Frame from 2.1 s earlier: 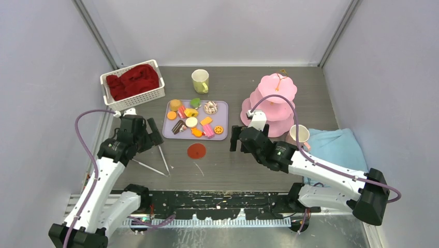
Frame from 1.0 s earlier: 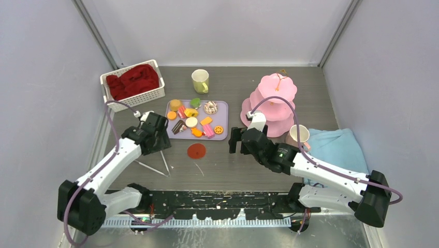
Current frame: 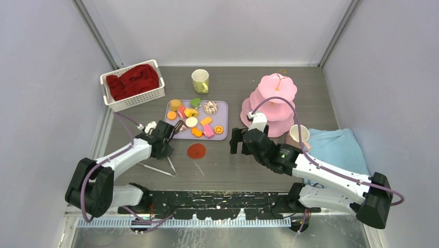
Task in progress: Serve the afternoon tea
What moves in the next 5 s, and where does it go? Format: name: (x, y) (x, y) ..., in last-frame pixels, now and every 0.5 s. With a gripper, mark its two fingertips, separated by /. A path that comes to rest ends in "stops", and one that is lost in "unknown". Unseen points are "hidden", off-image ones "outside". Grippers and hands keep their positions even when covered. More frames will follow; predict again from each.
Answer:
metal serving tongs: (158, 161) (167, 164) (167, 164) (167, 164) (167, 164) (167, 164) (166, 163) (163, 160) (166, 154) (190, 143) (231, 130)
robot's left gripper: (166, 155)/(168, 154) (167, 157)/(181, 149) (133, 141)/(153, 130) (126, 142)/(145, 129) (124, 140)/(144, 128) (127, 141)/(147, 129) (130, 142)/(149, 131) (132, 145)/(152, 133) (136, 144)/(154, 132) (134, 134)/(152, 122) (141, 149)/(158, 137)
robot's right gripper: (231, 142)/(251, 140) (229, 144)/(248, 140) (197, 151)/(215, 141) (175, 167)/(189, 152) (172, 175)/(185, 159) (172, 176)/(185, 160) (166, 174)/(178, 158) (166, 168)/(174, 157) (172, 164)/(174, 161) (198, 153)/(201, 150) (237, 138)/(241, 135)

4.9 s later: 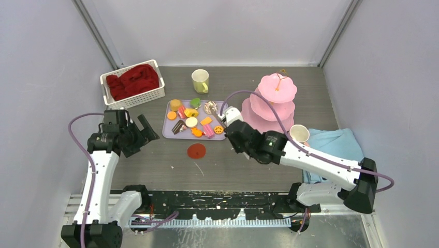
metal serving tongs: (230, 132) (233, 128) (231, 133) (229, 137) (226, 139) (225, 140) (224, 139) (226, 135) (234, 121) (262, 109) (276, 109)
pink cake slice: (209, 131) (209, 131) (209, 131) (209, 131) (209, 130) (209, 130) (209, 127) (209, 123) (214, 100) (245, 74) (265, 76)
robot's left gripper: (140, 149)/(158, 136) (141, 149)/(159, 137) (142, 149)/(159, 137) (142, 149)/(159, 137) (142, 149)/(160, 137) (143, 149)/(160, 138) (143, 150)/(160, 138) (143, 150)/(160, 138) (145, 148)/(163, 137) (150, 143)/(169, 135) (150, 143)/(170, 135)
robot's right gripper: (234, 140)/(237, 138) (236, 137)/(242, 133) (233, 140)/(240, 135) (231, 143)/(238, 138) (230, 146)/(237, 141) (229, 147)/(235, 142) (229, 146)/(234, 142) (230, 143)/(236, 139) (236, 133)/(242, 129) (265, 114)/(273, 112) (277, 116)/(286, 115)

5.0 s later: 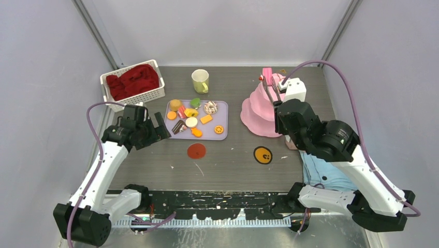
metal serving tongs: (277, 110) (281, 112) (281, 112) (282, 110) (265, 115) (241, 128) (235, 137) (238, 142) (240, 148) (240, 151) (239, 152)
robot's right gripper: (277, 116)/(286, 115) (278, 115)/(286, 114) (276, 116)/(285, 114) (277, 115)/(288, 113) (271, 118)/(280, 115) (238, 136)/(243, 132) (235, 139)/(240, 135) (250, 152)/(255, 149) (244, 157)/(250, 155) (239, 157)/(252, 155) (236, 156)/(249, 154)

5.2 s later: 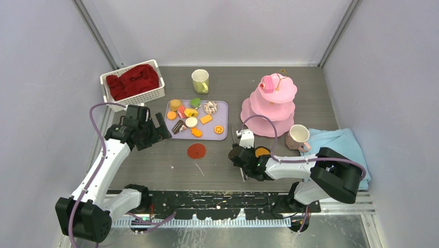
metal serving tongs: (239, 153) (238, 144) (236, 143) (235, 143) (232, 142) (230, 141) (235, 137) (249, 124) (271, 113) (288, 119) (296, 122)
round orange chip cookie: (218, 129) (218, 129) (218, 129) (218, 129) (218, 129) (218, 129) (221, 122) (233, 102) (256, 85) (277, 89) (290, 92)
robot's right gripper: (237, 155)/(246, 154) (240, 149)/(243, 148) (235, 147)/(240, 144) (233, 148)/(240, 143) (231, 146)/(239, 141) (228, 145)/(236, 141) (230, 140)/(238, 136) (245, 128)/(254, 124) (265, 112)/(275, 109) (287, 114)/(298, 112) (289, 125)/(300, 124)

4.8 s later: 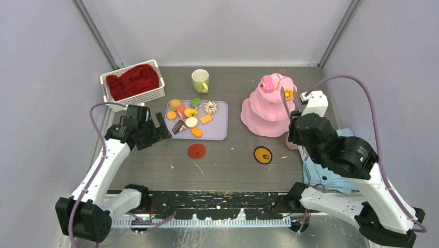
metal serving tongs: (297, 124) (295, 119) (297, 115) (293, 109) (290, 106) (292, 108) (298, 118) (272, 133) (242, 135) (232, 130) (226, 126)
round orange chip cookie: (288, 95) (292, 90) (294, 87) (289, 85) (285, 84) stops
robot's right gripper: (290, 125)/(301, 124) (291, 120)/(302, 119) (292, 113)/(302, 113) (289, 108)/(299, 108) (284, 106)/(296, 106) (286, 107)/(297, 107) (294, 118)/(300, 118) (269, 136)/(273, 134) (240, 138)/(244, 135) (230, 133)/(238, 129) (225, 131)/(235, 127)

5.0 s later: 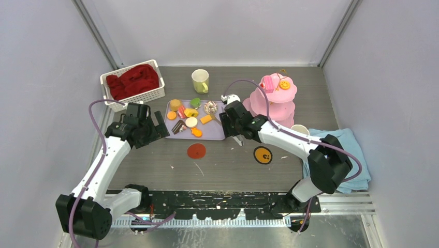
metal serving tongs: (226, 126) (225, 124) (229, 125) (232, 126) (258, 132) (267, 129) (271, 127) (270, 131) (261, 136) (232, 138) (212, 133)
white drizzled donut: (211, 108) (211, 107) (212, 106) (213, 106) (241, 106) (256, 103) (261, 101) stops
robot's right gripper: (225, 131)/(234, 127) (222, 129)/(232, 126) (223, 128)/(229, 126) (230, 130)/(237, 127) (254, 137)/(261, 135) (266, 133)/(274, 132) (266, 130)/(277, 129) (274, 130)/(283, 129) (264, 138)/(271, 136) (233, 142)/(238, 139) (212, 137)/(217, 133)

